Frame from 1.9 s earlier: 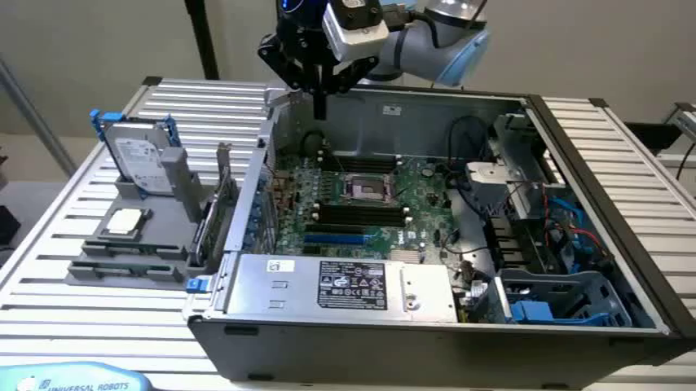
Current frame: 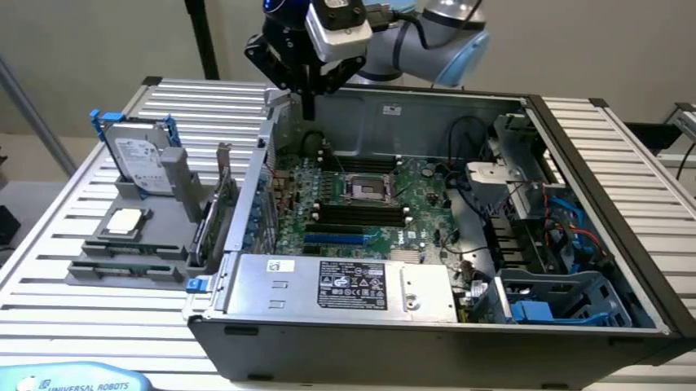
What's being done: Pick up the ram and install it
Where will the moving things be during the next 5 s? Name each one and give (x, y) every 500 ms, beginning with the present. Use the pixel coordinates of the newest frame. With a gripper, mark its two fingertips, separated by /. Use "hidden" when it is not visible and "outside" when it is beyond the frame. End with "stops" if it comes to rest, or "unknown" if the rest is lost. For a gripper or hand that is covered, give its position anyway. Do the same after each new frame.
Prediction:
gripper: (310, 114)/(310, 114) (292, 115)/(291, 115) (273, 118)/(272, 118) (254, 121)/(254, 121) (235, 125)/(235, 125) (217, 129)/(217, 129) (199, 133)/(198, 133) (180, 138)/(180, 138) (162, 142)/(162, 142) (144, 146)/(144, 146) (128, 151)/(128, 151)

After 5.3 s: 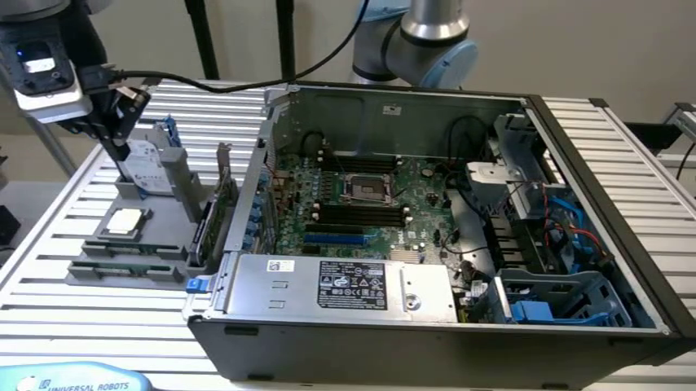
gripper: (122, 155)/(121, 155) (113, 165)/(112, 165) (104, 176)/(103, 176) (95, 185)/(94, 185) (92, 187)/(91, 187) stops

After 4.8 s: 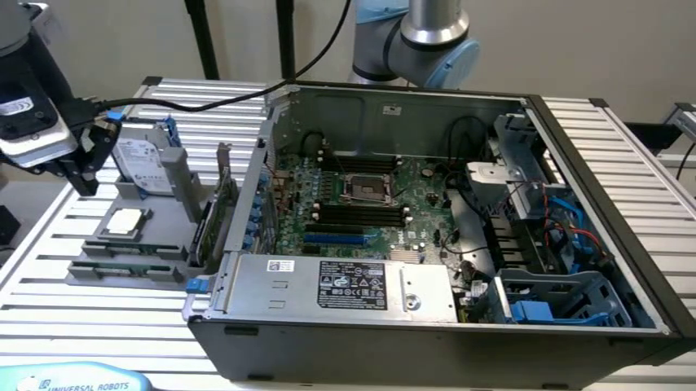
gripper: (90, 190)/(89, 190) (90, 191)/(89, 191) (89, 192)/(89, 192) (89, 194)/(88, 194) (88, 195)/(88, 195) (88, 197)/(88, 197) (88, 199)/(88, 200) (89, 202)/(88, 202) (89, 204)/(88, 204) stops

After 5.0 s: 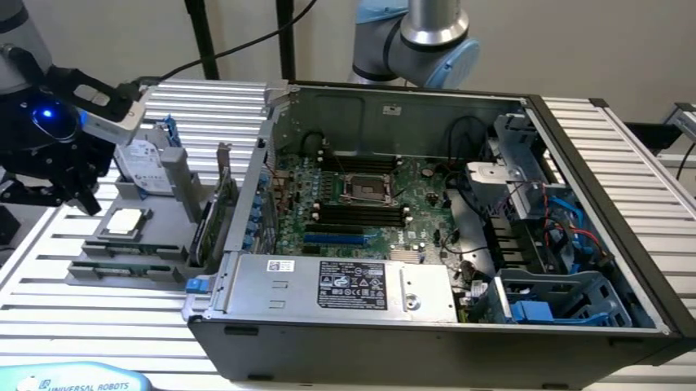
gripper: (90, 209)/(89, 210) (90, 212)/(90, 212) (92, 215)/(91, 215) (93, 218)/(93, 218) (96, 220)/(96, 220) (99, 222)/(99, 222) (104, 225)/(103, 225) (108, 230)/(108, 230) (112, 234)/(111, 234) (115, 230)/(109, 240) (120, 230)/(109, 247)

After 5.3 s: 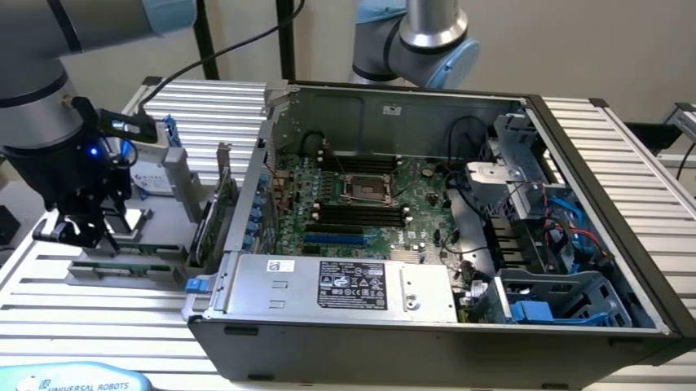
gripper: (121, 232)/(110, 249) (123, 237)/(112, 254) (124, 242)/(114, 259) (126, 246)/(116, 263) (128, 250)/(118, 267) (130, 254)/(120, 271) (130, 258)/(120, 275) stops

